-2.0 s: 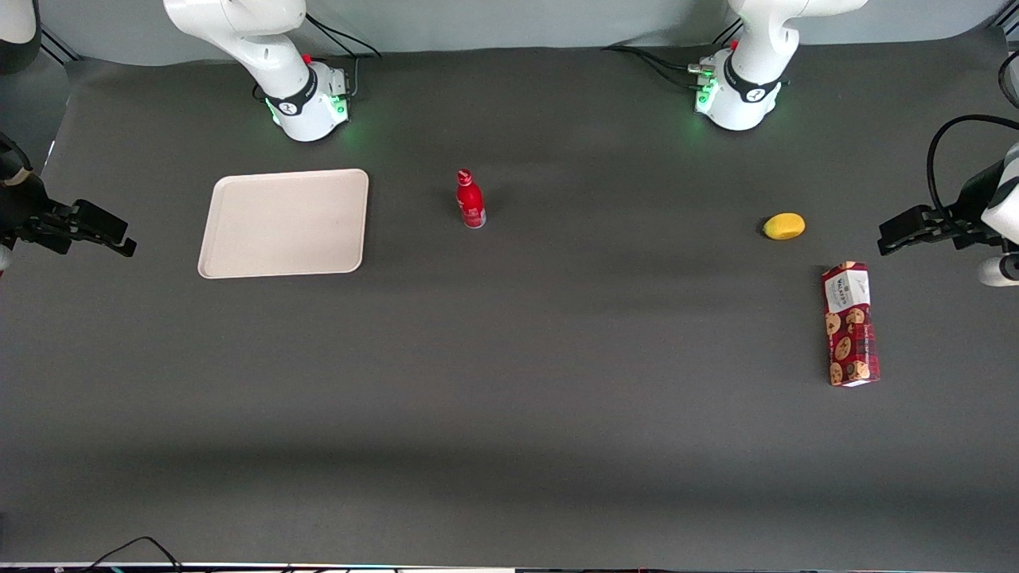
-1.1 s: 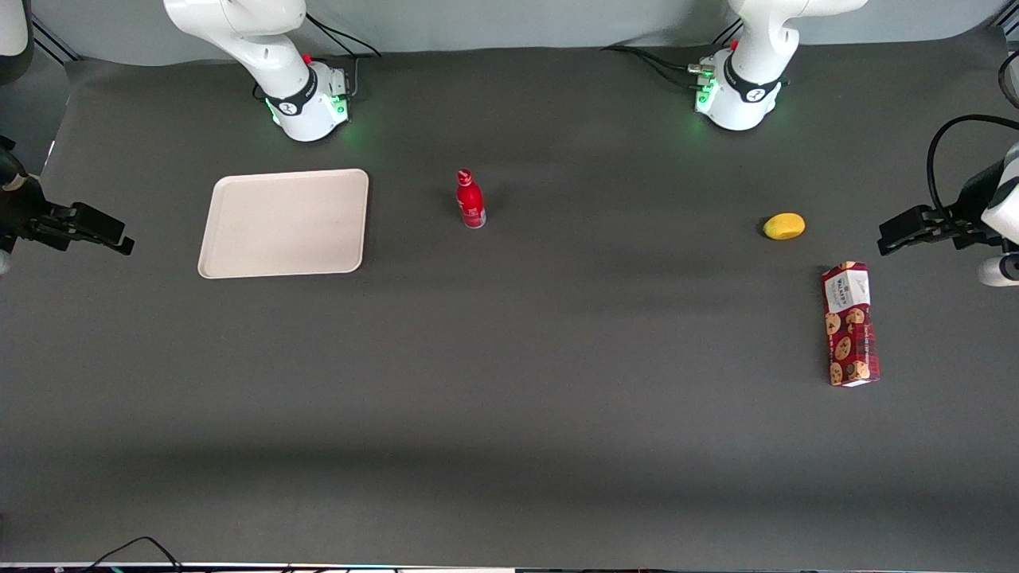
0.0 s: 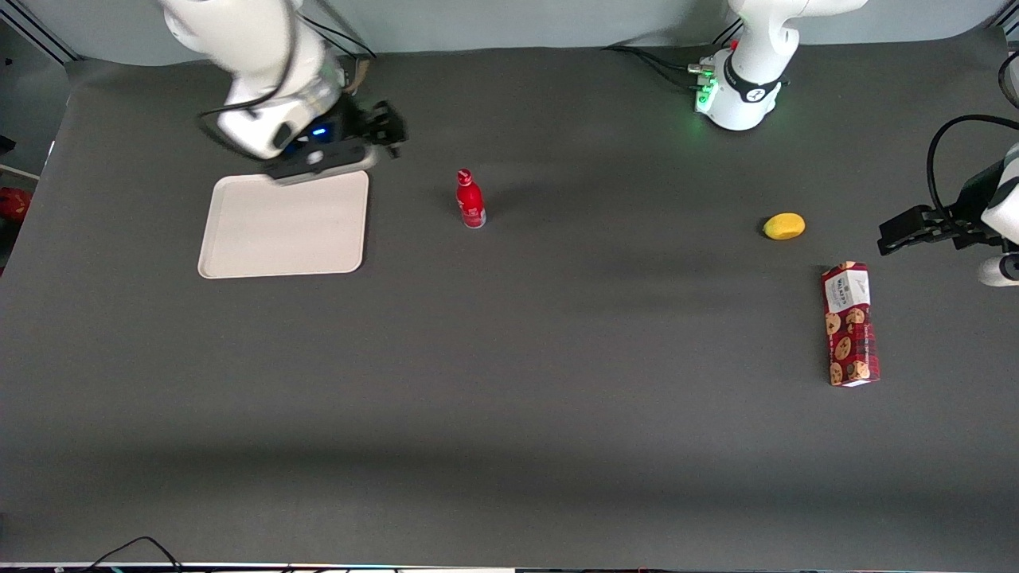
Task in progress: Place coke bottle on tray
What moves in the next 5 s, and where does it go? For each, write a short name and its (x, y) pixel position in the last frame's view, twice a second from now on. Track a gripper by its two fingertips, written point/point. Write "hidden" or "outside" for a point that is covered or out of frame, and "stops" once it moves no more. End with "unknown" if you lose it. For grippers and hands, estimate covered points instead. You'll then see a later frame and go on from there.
gripper: (337, 165)/(395, 153) (435, 161)/(485, 154) (442, 179)/(486, 174) (446, 177)/(488, 172) (445, 177)/(486, 172) (447, 180)/(486, 175) (462, 183)/(472, 181) (465, 183)/(470, 182) (432, 157)/(473, 154) (366, 75)/(428, 65) (424, 135)/(477, 123)

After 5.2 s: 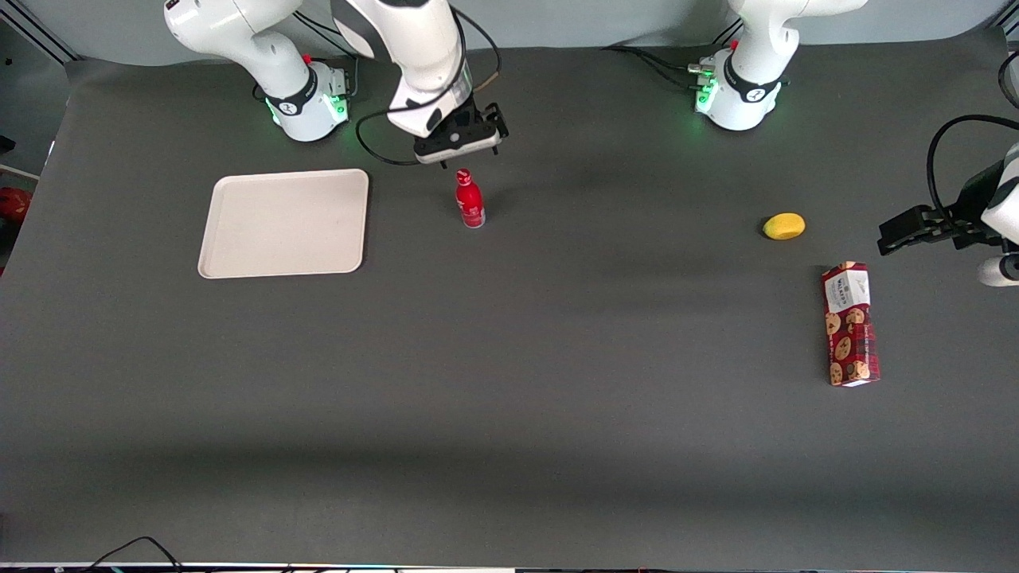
red coke bottle: (470, 201) (470, 201) (470, 201) (470, 201) (470, 201) (464, 199) (433, 193) (402, 186) (353, 193) (230, 231) (186, 240)
gripper: (445, 163)/(492, 150) (455, 178)/(498, 166) (452, 185)/(493, 174) (449, 187)/(489, 177) (449, 191)/(485, 182) (458, 191)/(479, 186) (454, 189)/(476, 183) (386, 172)/(413, 166) (330, 181)/(357, 172) (209, 223)/(234, 213) (163, 233)/(186, 225)

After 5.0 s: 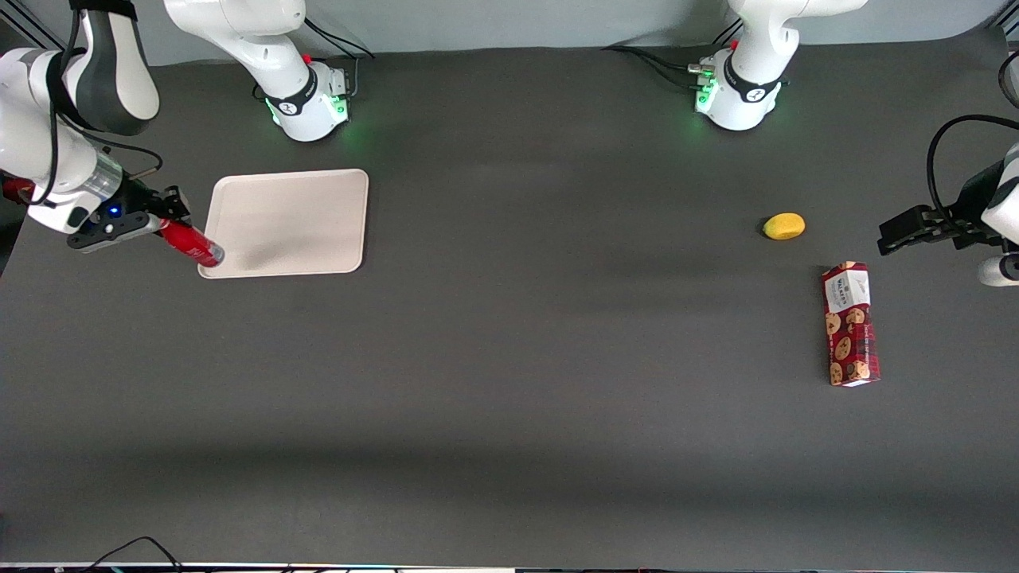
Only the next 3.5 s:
gripper: (164, 233)/(188, 225) (153, 235)/(175, 229) (169, 229)/(189, 224) (172, 229)/(192, 224) (156, 232)/(194, 223) (116, 242)/(164, 231) (105, 252)/(167, 241) (108, 260)/(172, 249)

